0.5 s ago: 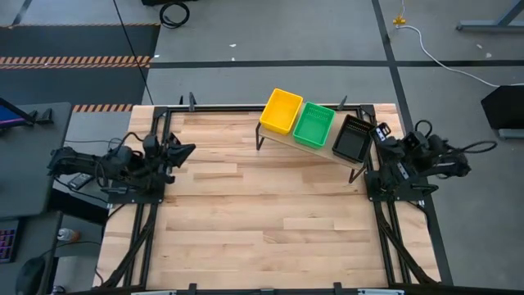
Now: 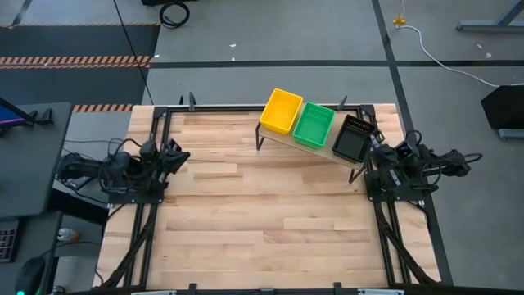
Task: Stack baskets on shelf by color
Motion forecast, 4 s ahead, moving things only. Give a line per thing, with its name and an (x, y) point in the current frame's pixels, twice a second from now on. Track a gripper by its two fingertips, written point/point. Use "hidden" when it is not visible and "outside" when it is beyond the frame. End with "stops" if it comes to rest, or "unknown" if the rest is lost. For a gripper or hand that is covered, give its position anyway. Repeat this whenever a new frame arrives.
robot's left gripper: (191, 154)/(191, 154) (194, 171)/(194, 171) (200, 169)/(200, 169) stops
robot's right gripper: (377, 151)/(377, 151) (368, 153)/(368, 152) (367, 152)/(367, 151) (355, 156)/(355, 156) stops

